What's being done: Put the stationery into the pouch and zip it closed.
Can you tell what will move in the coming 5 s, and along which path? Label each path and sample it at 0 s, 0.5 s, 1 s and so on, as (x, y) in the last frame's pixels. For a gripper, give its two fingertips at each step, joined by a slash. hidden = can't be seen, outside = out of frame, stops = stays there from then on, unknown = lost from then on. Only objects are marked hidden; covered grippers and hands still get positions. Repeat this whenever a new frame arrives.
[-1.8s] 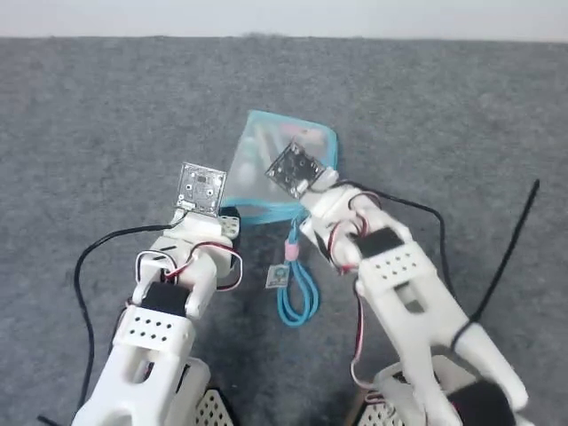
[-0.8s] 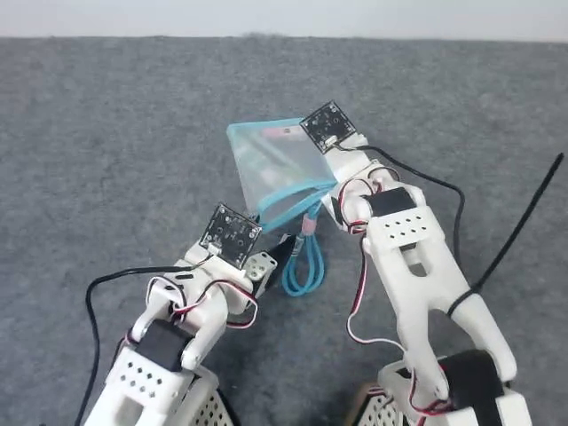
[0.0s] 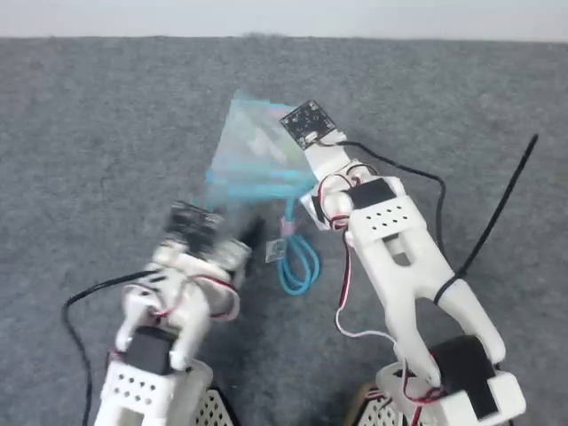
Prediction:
blue mesh zipper pouch: (264, 154) (248, 178) (249, 178) (249, 178) (251, 178) (257, 180) (257, 180) (256, 180) (256, 180) (256, 180) (265, 165)
green and white glue stick: (252, 138) (236, 156) (236, 156) (236, 156) (237, 156) (240, 159) (240, 159) (240, 159) (240, 159) (240, 159) (248, 149)
pale yellow pen: (264, 138) (248, 153) (248, 153) (248, 153) (248, 154) (250, 154) (250, 154) (250, 154) (250, 154) (250, 154) (259, 145)
light blue pen: (278, 138) (266, 154) (267, 154) (267, 154) (267, 154) (270, 155) (270, 155) (270, 155) (270, 155) (270, 155) (276, 140)
green-capped marker: (272, 140) (257, 155) (258, 155) (258, 155) (259, 155) (261, 155) (261, 155) (261, 155) (261, 155) (261, 155) (268, 144)
left gripper: (218, 205)/(263, 217) (234, 214)/(273, 228) (169, 196)/(210, 195) (169, 195)/(209, 195) (168, 194)/(209, 194) (168, 194)/(209, 194) (167, 194)/(209, 195) (158, 195)/(203, 196) (153, 196)/(198, 196) (153, 196)/(198, 196) (154, 191)/(201, 191)
right gripper: (311, 180)/(319, 175) (291, 202)/(311, 188) (264, 244)/(284, 228) (258, 257)/(270, 248) (357, 245)/(367, 241) (383, 248)/(392, 245) (329, 240)/(349, 227) (293, 245)/(317, 227) (281, 252)/(303, 232) (284, 247)/(298, 235) (300, 209)/(308, 203)

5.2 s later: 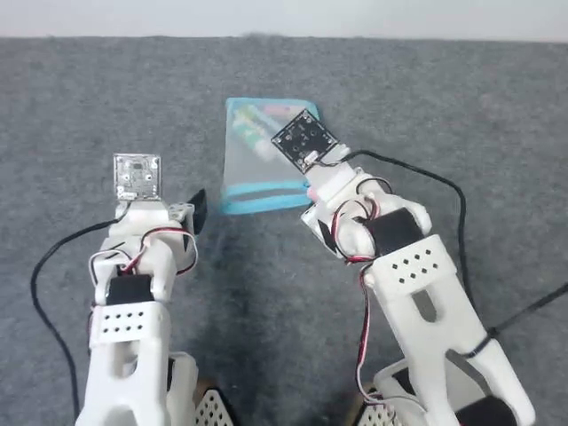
blue mesh zipper pouch: (271, 155) (272, 159) (276, 160) (277, 167) (278, 174) (282, 179) (277, 174) (272, 173) (272, 172) (274, 171) (276, 161)
pink eraser: (285, 112) (285, 112) (288, 116) (295, 122) (301, 129) (316, 142) (306, 133) (295, 128) stops
green and white glue stick: (254, 142) (254, 143) (257, 145) (262, 151) (267, 158) (273, 161) (266, 154) (257, 153) (256, 152) (257, 152) (259, 146)
pale yellow pen: (264, 139) (265, 140) (268, 142) (273, 148) (279, 155) (285, 161) (277, 155) (269, 152) (268, 152) (269, 152) (271, 146)
light blue pen: (280, 130) (281, 132) (284, 135) (289, 142) (294, 149) (302, 160) (294, 155) (286, 151) (285, 149) stops
green-capped marker: (272, 136) (273, 137) (276, 139) (281, 146) (286, 153) (295, 162) (287, 155) (279, 153) (278, 151) stops
left gripper: (155, 188)/(203, 188) (176, 191)/(224, 197) (191, 193)/(235, 200) (206, 201)/(233, 205) (221, 208)/(232, 211) (225, 209)/(232, 212) (224, 207)/(231, 209) (224, 206)/(231, 208) (224, 206)/(231, 208) (225, 206)/(232, 208) (231, 206)/(245, 212)
right gripper: (309, 186)/(316, 181) (310, 189)/(317, 184) (312, 191)/(319, 185) (292, 209)/(300, 203) (272, 227)/(281, 220) (260, 241)/(269, 233) (292, 230)/(328, 201) (300, 221)/(342, 186) (294, 211)/(329, 169) (296, 210)/(311, 191) (298, 195)/(305, 189)

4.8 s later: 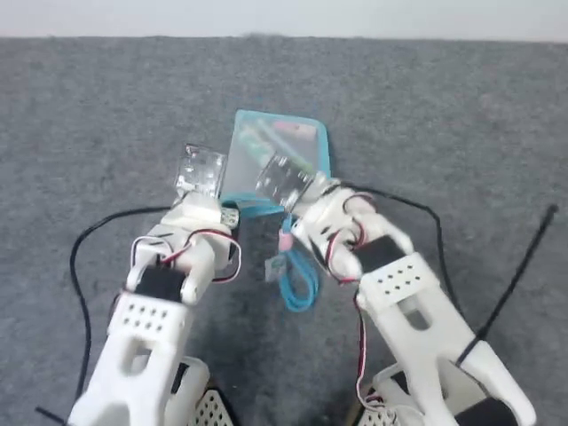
blue mesh zipper pouch: (276, 165) (277, 154) (275, 155) (266, 174) (265, 177) (280, 172) (297, 171) (312, 175) (324, 182) (324, 176) (325, 193)
pink eraser: (295, 130) (299, 130) (301, 137) (297, 153) (298, 149) (304, 138) (312, 133) (319, 132) (324, 132) stops
green and white glue stick: (257, 150) (262, 141) (262, 142) (254, 158) (254, 158) (265, 154) (279, 156) (292, 159) (299, 162) (300, 161) (302, 177)
pale yellow pen: (270, 149) (274, 141) (276, 136) hidden (271, 158) (279, 155) (291, 155) (301, 159) (305, 162) (307, 160) (308, 171)
light blue pen: (288, 146) hidden hidden hidden (287, 159) (293, 155) (303, 152) (313, 154) (320, 157) (322, 153) (326, 165)
green-capped marker: (280, 148) hidden hidden hidden (280, 160) (286, 157) (297, 155) (307, 158) (313, 161) (315, 158) (318, 169)
left gripper: (225, 201)/(232, 203) (241, 212)/(265, 224) (250, 217)/(285, 236) (250, 219)/(274, 233) (237, 219)/(250, 228) (217, 209)/(230, 218) (213, 205)/(225, 215) (224, 207)/(245, 218) (237, 208)/(271, 221) (208, 197)/(244, 203) (182, 181)/(219, 182)
right gripper: (298, 199)/(305, 193) (297, 189)/(304, 183) (293, 192)/(300, 185) (284, 211)/(292, 205) (288, 215)/(296, 209) (313, 211)/(320, 206) (338, 210)/(345, 205) (350, 215)/(357, 210) (345, 227)/(354, 221) (349, 220)/(388, 200) (358, 236)/(401, 210)

